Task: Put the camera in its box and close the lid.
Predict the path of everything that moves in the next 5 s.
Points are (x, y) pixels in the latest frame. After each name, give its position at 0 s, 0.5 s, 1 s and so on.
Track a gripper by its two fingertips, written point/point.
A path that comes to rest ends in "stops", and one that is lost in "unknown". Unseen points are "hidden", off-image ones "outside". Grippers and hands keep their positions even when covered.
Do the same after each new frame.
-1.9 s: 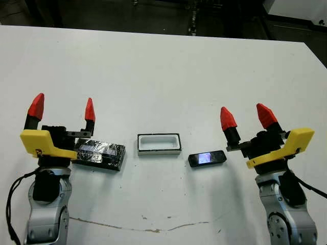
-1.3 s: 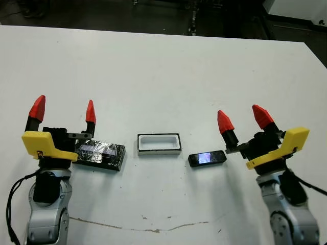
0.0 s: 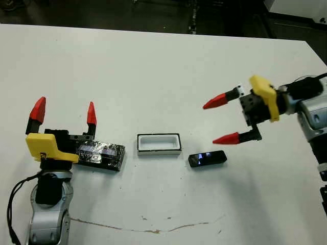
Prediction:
small black camera: (207, 159) (207, 159) (207, 159) (207, 159) (207, 159) (207, 158) (207, 157) (206, 157) (208, 148) (199, 123) (173, 124)
right gripper: (213, 142)/(203, 108) (213, 152)/(200, 119) (215, 162)/(199, 129) (215, 168)/(200, 136) (213, 172)/(200, 139) (210, 169)/(200, 143) (207, 166)/(199, 147) (203, 163)/(199, 151) (204, 153)/(202, 141) (194, 128)/(194, 116) (169, 129)/(169, 118)

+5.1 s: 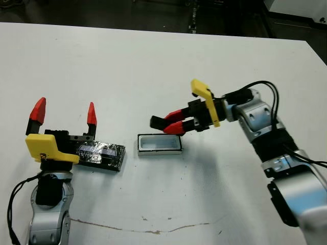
small black camera: (168, 126) (161, 129) (156, 132) (157, 135) (158, 138) (160, 140) (161, 140) (160, 141) stops
right gripper: (163, 131)/(163, 120) (156, 134)/(156, 123) (152, 137)/(151, 126) (153, 140)/(153, 129) (155, 143)/(154, 132) (156, 146)/(155, 134) (158, 146)/(157, 134) (161, 152)/(158, 135) (162, 159)/(158, 133) (174, 140)/(174, 109) (194, 114)/(211, 92)

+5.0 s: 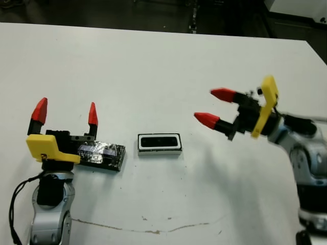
left gripper: (45, 97)/(93, 102) (47, 97)/(94, 102) (47, 97)/(94, 102) (62, 91)/(93, 112) (85, 88)/(91, 130) (102, 112)/(93, 152) (111, 128)/(96, 165) (111, 136)/(99, 170) (110, 139)/(99, 171) (109, 140)/(100, 169) (107, 139)/(102, 165)
right gripper: (194, 114)/(211, 92) (212, 120)/(227, 112) (227, 120)/(235, 118) (232, 118)/(235, 117) stops

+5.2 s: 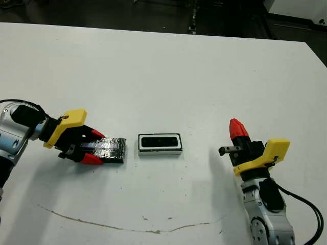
glossy black box lid: (101, 150) (113, 145) (128, 139) (140, 135) (147, 136) (149, 136) (152, 138) (155, 141) (159, 141) (164, 142) (166, 143)
left gripper: (106, 139)/(103, 163) (117, 134)/(118, 157) (131, 128)/(135, 149) (142, 124)/(149, 144) (147, 126)/(154, 146) (149, 125)/(157, 145) (153, 127)/(159, 148) (157, 130)/(161, 152) (162, 131)/(166, 153) (167, 132)/(171, 155) (170, 132)/(172, 155)
right gripper: (231, 119)/(235, 118) (231, 120)/(234, 119) (229, 121)/(232, 120) (228, 121)/(231, 120) (228, 121)/(231, 120) (227, 121)/(231, 120) (227, 122)/(230, 121) stops

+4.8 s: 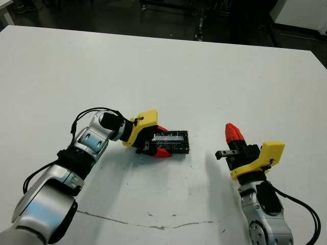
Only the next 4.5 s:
glossy black box lid: (166, 142) (166, 143) (162, 143) (160, 143) (160, 143) (160, 143) (160, 143) (160, 143) stops
left gripper: (169, 132)/(172, 155) (171, 130)/(171, 156) (162, 124)/(163, 155) (129, 116)/(135, 147) (101, 93)/(119, 118) (128, 88)/(149, 100) (153, 108)/(160, 113) (164, 117)/(166, 119) (166, 119)/(168, 121) (153, 120)/(154, 122)

